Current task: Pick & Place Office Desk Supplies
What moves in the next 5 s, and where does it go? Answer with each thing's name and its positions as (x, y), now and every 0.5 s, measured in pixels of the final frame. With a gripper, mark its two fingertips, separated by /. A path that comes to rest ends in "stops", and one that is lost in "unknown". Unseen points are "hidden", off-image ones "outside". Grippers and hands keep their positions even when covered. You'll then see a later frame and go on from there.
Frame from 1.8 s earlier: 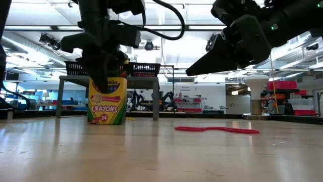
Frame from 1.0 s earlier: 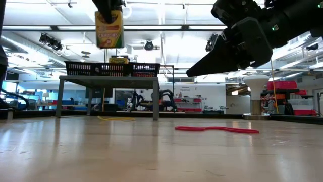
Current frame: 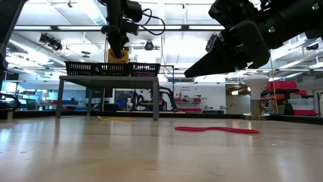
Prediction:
robot's left gripper: (120, 58)/(118, 58) (121, 59)/(119, 59) (122, 57)/(119, 58) (121, 54)/(118, 55) (118, 41)/(116, 43) (131, 43)/(131, 43) (120, 82)/(120, 82) (104, 105)/(109, 107) (105, 118)/(108, 122) (106, 114)/(106, 114) (94, 97)/(94, 97)
robot's right gripper: (186, 75)/(186, 75) (186, 75)/(186, 75) (186, 75)/(186, 75) (186, 74)/(186, 74) (184, 73)/(184, 73) (192, 83)/(192, 83) (197, 83)/(197, 83) stops

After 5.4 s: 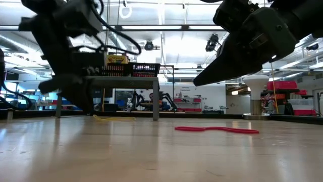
yellow rubber band: (115, 119) (115, 119) (113, 116) (88, 117) (89, 119) (91, 121) (91, 122) (89, 122) (89, 122) (100, 115) (107, 72)
robot's left gripper: (92, 110)/(89, 113) (98, 116)/(91, 122) (95, 108)/(95, 108) (76, 106)/(70, 107) (98, 104)/(91, 109) (100, 114)/(93, 119) (91, 125)/(90, 125) (87, 116)/(85, 117) (92, 121)/(92, 123) (97, 110)/(97, 110) (117, 58)/(117, 58)

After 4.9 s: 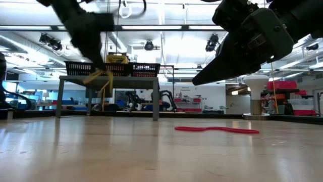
yellow rubber band: (100, 81) (137, 38) (143, 62) hidden hidden hidden hidden hidden hidden hidden hidden
red rubber band: (217, 129) (217, 129) (217, 129) (217, 129) (217, 129) (217, 129) (217, 129) (217, 129) (214, 121) (203, 101) (178, 62)
robot's left gripper: (105, 72)/(105, 72) (140, 29)/(140, 29) (146, 53)/(146, 53) (147, 52)/(151, 52) (155, 38)/(156, 37) (138, 29)/(137, 29) (128, 40)/(127, 40) stops
robot's right gripper: (194, 82)/(194, 82) (193, 79)/(193, 80) (193, 79)/(193, 80) (193, 79)/(192, 79) (192, 79)/(192, 79) (204, 82)/(204, 83) (216, 105)/(219, 106) (218, 132)/(221, 130) (215, 121)/(216, 121) (206, 72)/(206, 72) (178, 24)/(178, 24)

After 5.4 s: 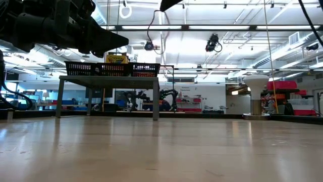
red rubber band: (158, 32) (155, 42) (151, 51) (147, 59) (143, 66) hidden hidden hidden hidden hidden hidden
robot's left gripper: (128, 41)/(128, 41) (128, 41)/(128, 41) (128, 41)/(128, 41) (128, 39)/(128, 39) (128, 40)/(128, 40) (128, 40)/(128, 40) (128, 40)/(128, 40) (128, 38)/(128, 37) (133, 38)/(133, 38) (141, 50)/(141, 50) (139, 59)/(139, 59)
robot's right gripper: (161, 11)/(161, 11) (159, 21)/(159, 21) (154, 35)/(154, 35) (148, 46)/(148, 46) (144, 58)/(145, 58) (152, 47)/(156, 49) (153, 36)/(153, 36) (160, 57)/(160, 57) (219, 47)/(219, 47) outside outside

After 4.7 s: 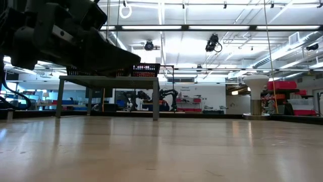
purple tape roll: hidden hidden hidden hidden hidden (244, 81) (193, 73) (143, 64) (128, 58) (123, 55) (117, 44)
robot's left gripper: (139, 59)/(139, 59) (139, 59)/(138, 59) (138, 63)/(137, 62) (137, 66)/(136, 66) (130, 58)/(130, 58) (104, 58)/(103, 58) (111, 65)/(111, 63) (120, 65)/(122, 61) (125, 59)/(128, 54) (126, 56)/(127, 56) (125, 51)/(125, 51)
robot's right gripper: outside outside outside outside outside (220, 79)/(221, 79) (160, 72)/(161, 72) (141, 68)/(142, 68) (133, 58)/(134, 58) (132, 53)/(133, 53) (140, 45)/(150, 45)

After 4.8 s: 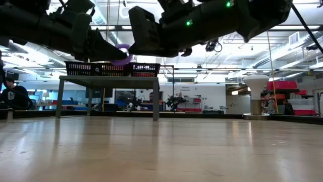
purple tape roll: (121, 55) (111, 28) (99, 4) (101, 1) (94, 34) hidden hidden hidden hidden hidden hidden
robot's left gripper: (126, 56)/(126, 56) (121, 44)/(121, 43) (102, 5)/(103, 5) outside (96, 39)/(96, 39) (85, 62)/(86, 62) (86, 64)/(89, 64) (86, 49)/(89, 48) (105, 36)/(105, 35) (112, 49)/(112, 49) (124, 54)/(124, 54)
robot's right gripper: (130, 51)/(134, 52) (144, 49)/(154, 49) (164, 85)/(165, 85) (165, 86)/(165, 86) (165, 86)/(165, 86) (164, 86)/(165, 86) (164, 85)/(164, 85) (164, 86)/(164, 86) (161, 83)/(161, 83) (171, 91)/(171, 91) (266, 73)/(266, 73)

